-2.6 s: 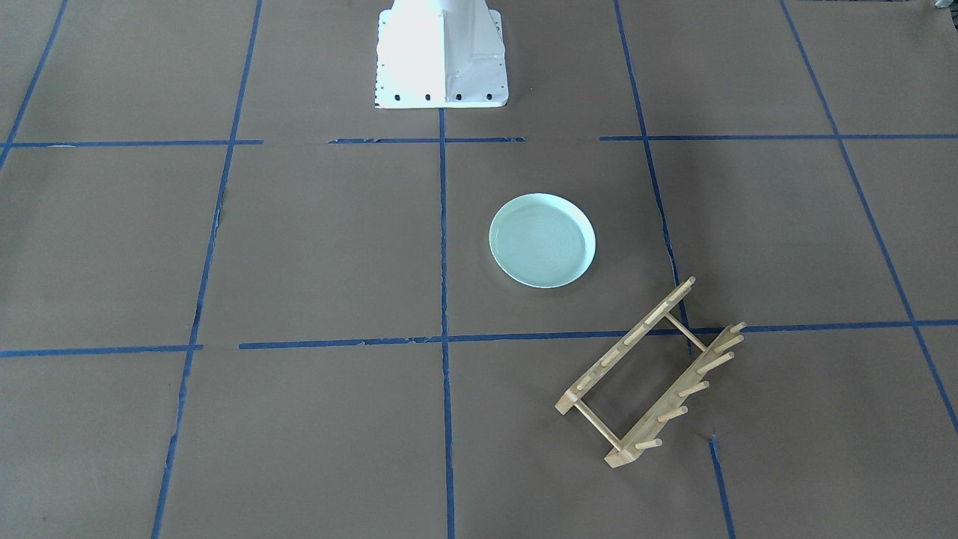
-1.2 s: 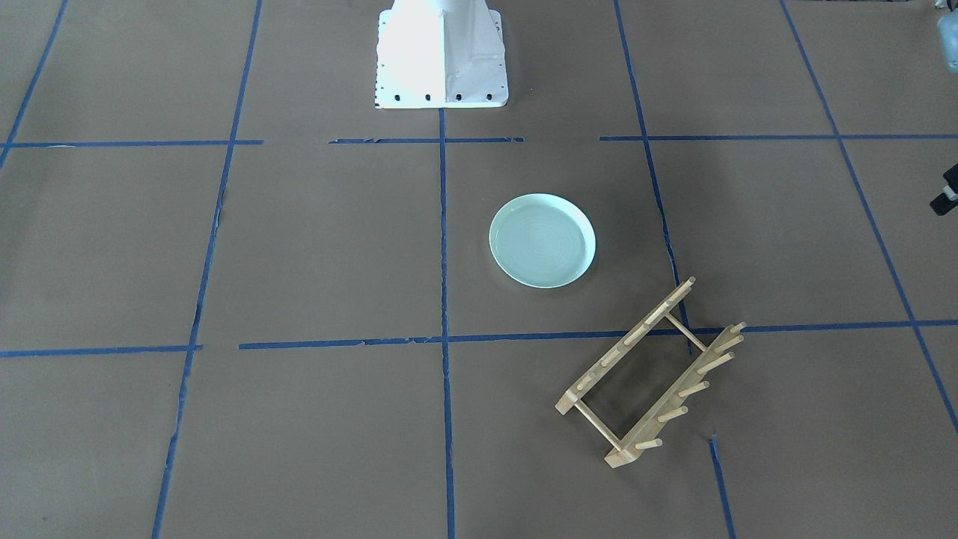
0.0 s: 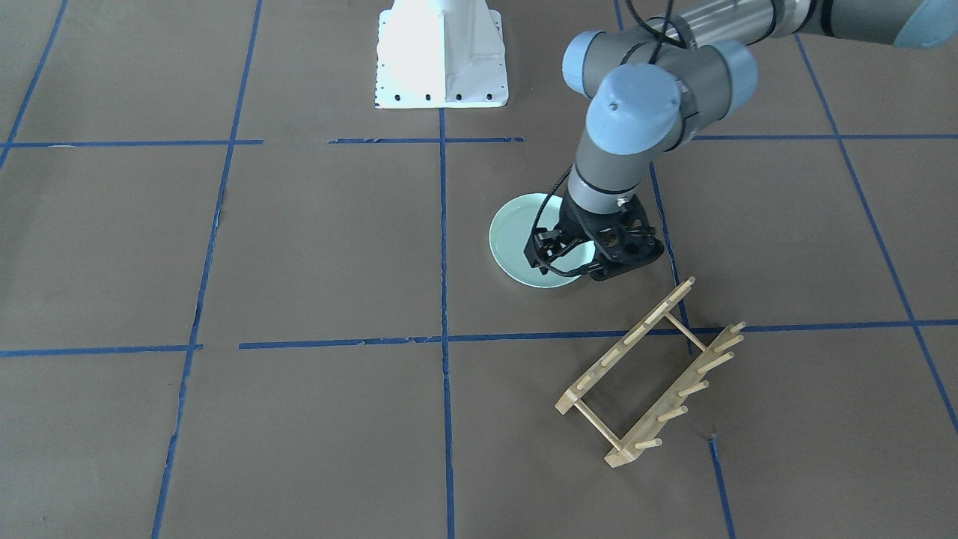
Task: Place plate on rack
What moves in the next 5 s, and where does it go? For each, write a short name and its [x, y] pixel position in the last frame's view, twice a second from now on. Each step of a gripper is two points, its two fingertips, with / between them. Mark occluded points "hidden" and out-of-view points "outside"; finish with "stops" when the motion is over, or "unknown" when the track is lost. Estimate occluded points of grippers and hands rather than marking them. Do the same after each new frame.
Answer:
light blue plate: [542, 240] [542, 240] [542, 240] [538, 239] [534, 238] [529, 237] [558, 266] [591, 299] [627, 334] [662, 368] [668, 383]
robot's left gripper: [598, 251]/[546, 268] [533, 259]/[485, 280] [524, 259]/[484, 276] [521, 260]/[491, 273] [505, 266]/[504, 266] [484, 250]/[482, 250] [476, 265]/[475, 265] [575, 290]/[574, 290] [669, 327]/[669, 327] [690, 360]/[690, 360] [682, 376]/[682, 376]

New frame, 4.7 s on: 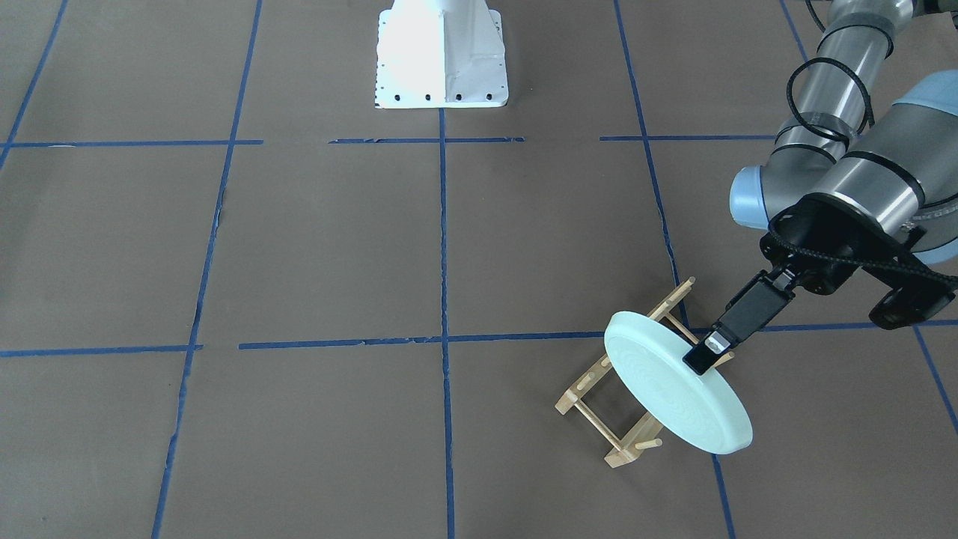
light blue plate: [678, 383] [660, 383] [650, 386] [644, 391] [638, 395] stops
robot's left gripper: [691, 369]/[691, 369] [669, 377]/[669, 377] [655, 373]/[654, 373] [664, 371]/[657, 374] [742, 331]/[712, 338] [905, 269]/[852, 267] outside outside outside outside outside

